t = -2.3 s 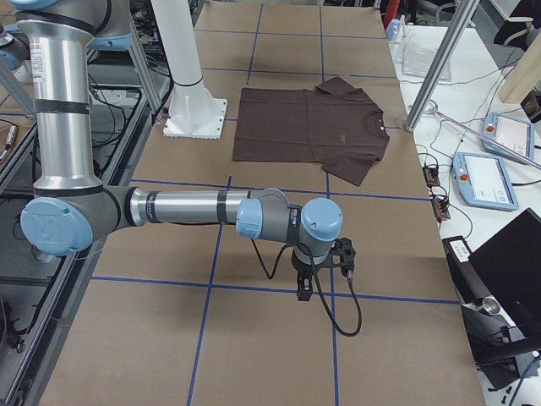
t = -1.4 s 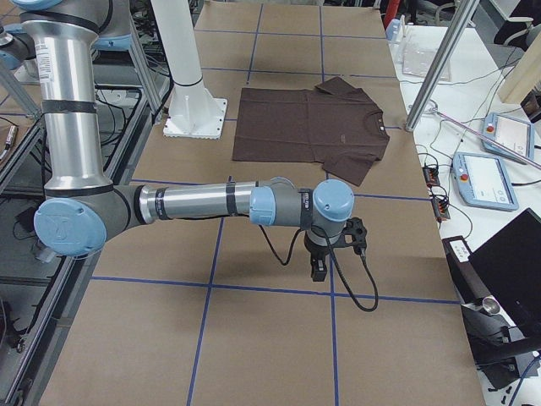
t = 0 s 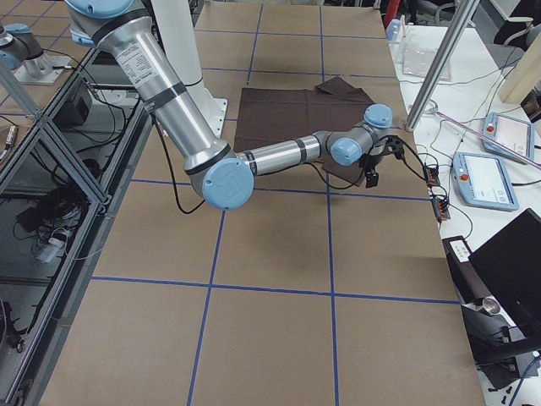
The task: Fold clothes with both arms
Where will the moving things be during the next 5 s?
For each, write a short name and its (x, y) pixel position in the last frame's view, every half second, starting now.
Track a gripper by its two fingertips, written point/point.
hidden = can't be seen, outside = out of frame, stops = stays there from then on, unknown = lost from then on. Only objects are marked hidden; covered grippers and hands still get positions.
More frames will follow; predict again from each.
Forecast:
robot's left gripper: outside outside/(324, 3) outside/(326, 3) outside/(326, 3) outside/(326, 3) outside/(326, 3) outside/(327, 3) outside/(327, 3) outside/(327, 3) outside/(328, 3) (338, 7)/(334, 13)
robot's right gripper: (361, 168)/(368, 186) (358, 169)/(363, 187) (353, 173)/(358, 190) (351, 176)/(355, 192) (351, 177)/(355, 190) (354, 178)/(355, 181) (359, 164)/(359, 165) (361, 137)/(361, 137) (353, 131)/(354, 131) (351, 122)/(354, 132) (345, 108)/(346, 124)

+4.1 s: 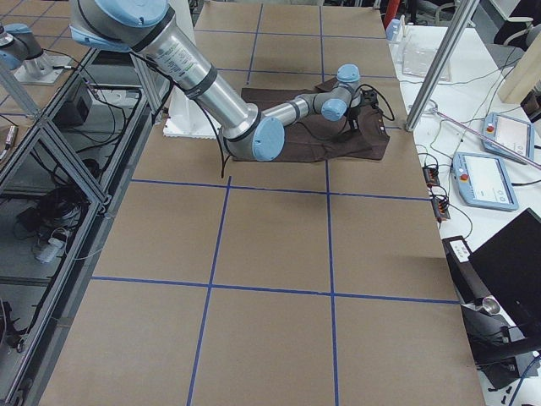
robot's left gripper: outside/(327, 3) outside/(328, 3) (338, 13)/(335, 20) (339, 46)/(339, 52) (339, 62)/(341, 69) (338, 70)/(341, 79) (337, 73)/(340, 81) (337, 75)/(339, 83) (338, 77)/(339, 83) (339, 80)/(339, 80) (342, 82)/(342, 82)
robot's right gripper: (353, 130)/(353, 132) (350, 118)/(353, 131) (343, 107)/(343, 123) (330, 112)/(329, 128) (327, 119)/(327, 135) (327, 120)/(327, 135) (327, 120)/(327, 135) (327, 120)/(327, 136) (327, 120)/(327, 136) (327, 121)/(327, 137) (326, 126)/(326, 142)

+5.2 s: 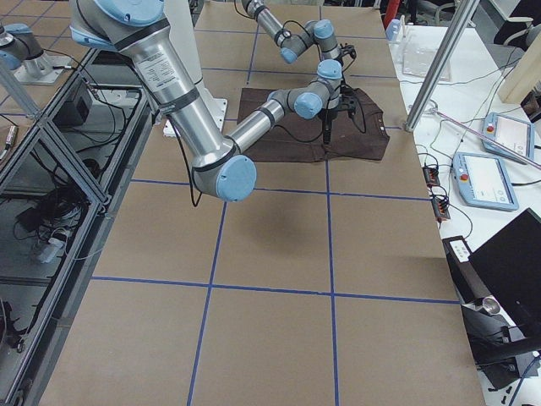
robot's left gripper: (343, 91)/(343, 91) (345, 105)/(345, 106) (343, 105)/(346, 109) (328, 92)/(333, 100) (309, 68)/(312, 76) (304, 62)/(306, 70) (304, 62)/(306, 70) (304, 62)/(306, 70) (304, 63)/(306, 70) (303, 64)/(305, 72) (291, 65)/(295, 72)
robot's right gripper: (326, 127)/(326, 143) (325, 126)/(326, 142) (325, 126)/(325, 142) (306, 123)/(304, 140) (263, 134)/(258, 150) (242, 146)/(236, 162) (239, 147)/(233, 163) (238, 150)/(233, 163) (236, 154)/(233, 162) (236, 158)/(235, 158) (238, 153)/(238, 153)

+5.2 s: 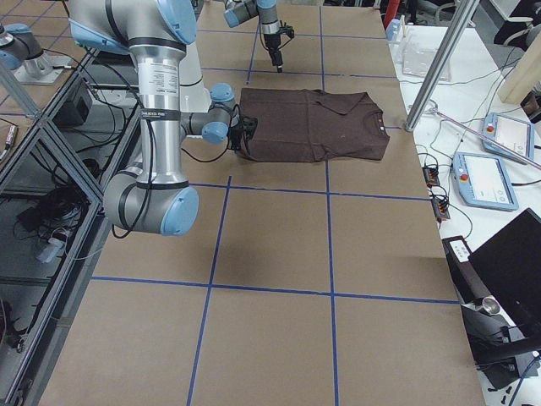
dark brown T-shirt: (309, 125) (309, 125) (309, 125) (309, 125) (308, 124) (308, 124) (298, 124) (292, 124) (291, 123) (300, 123) (309, 123)
robot's left gripper: (274, 67)/(278, 74) (245, 79)/(251, 86) (241, 84)/(247, 93) (242, 87)/(246, 93) (244, 90)/(245, 92) (243, 88)/(243, 88) (238, 78)/(238, 78) (223, 69)/(223, 69) (238, 66)/(239, 66) (280, 67)/(280, 67) (306, 70)/(306, 70)
robot's right gripper: (239, 149)/(239, 149) (240, 144)/(239, 145) (240, 144)/(240, 145) (241, 144)/(241, 145) (241, 144)/(241, 145) (239, 143)/(239, 143) (222, 136)/(221, 136) (214, 128)/(214, 129) (247, 129)/(247, 130) (291, 127)/(291, 128) (318, 130)/(318, 131)

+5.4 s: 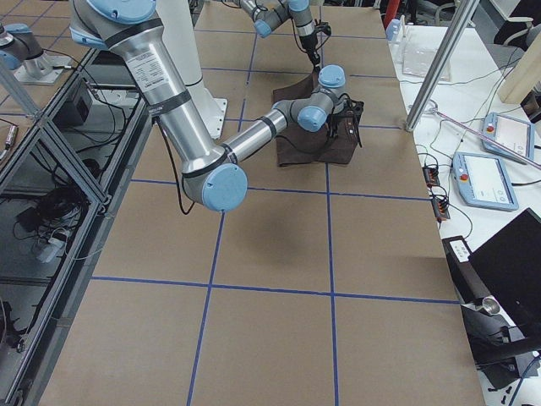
dark brown T-shirt: (315, 123) (317, 124) (318, 125) (319, 126) (319, 128) (319, 128) (314, 130) (301, 135) (288, 140) (279, 143) (273, 146)
robot's left gripper: (317, 71)/(317, 72) (327, 74)/(327, 74) (334, 78)/(334, 79) (334, 79)/(337, 82) (333, 74)/(340, 81) (333, 71)/(340, 78) (333, 71)/(340, 77) (333, 71)/(340, 77) (333, 71)/(340, 77) (330, 70)/(337, 76) (303, 82)/(310, 87)
robot's right gripper: (334, 136)/(334, 136) (347, 141)/(347, 141) (351, 142)/(351, 142) (353, 141)/(352, 145) (348, 132)/(344, 149) (309, 145)/(305, 163) (292, 152)/(289, 168) (287, 159)/(286, 162) (249, 159)/(249, 159) (207, 154)/(207, 157) (230, 130)/(228, 147)

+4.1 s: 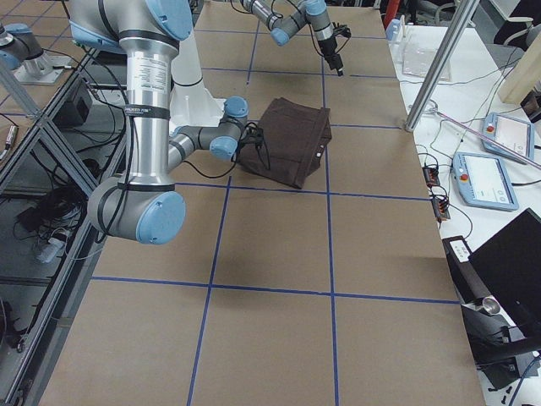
dark brown T-shirt: (285, 141) (278, 144) (271, 147) (265, 149) (265, 149) (265, 149) (266, 148) (279, 138) (294, 130) (310, 124) (310, 125)
robot's left gripper: (333, 71)/(340, 77) (328, 71)/(335, 77) (294, 86)/(302, 91) (269, 97)/(277, 103) (265, 101)/(272, 108) (266, 103)/(272, 108) (272, 105)/(272, 105) (286, 98)/(286, 98) (323, 95)/(323, 95) (349, 100)/(349, 101) (353, 90)/(357, 94)
robot's right gripper: (237, 159)/(237, 160) (207, 150)/(206, 156) (238, 125)/(237, 144) (263, 112)/(261, 133) (268, 111)/(265, 132) (269, 110)/(266, 131) (269, 111)/(266, 132) (270, 114)/(267, 135) (273, 114)/(271, 134) (276, 111)/(274, 132) (279, 115)/(277, 134)

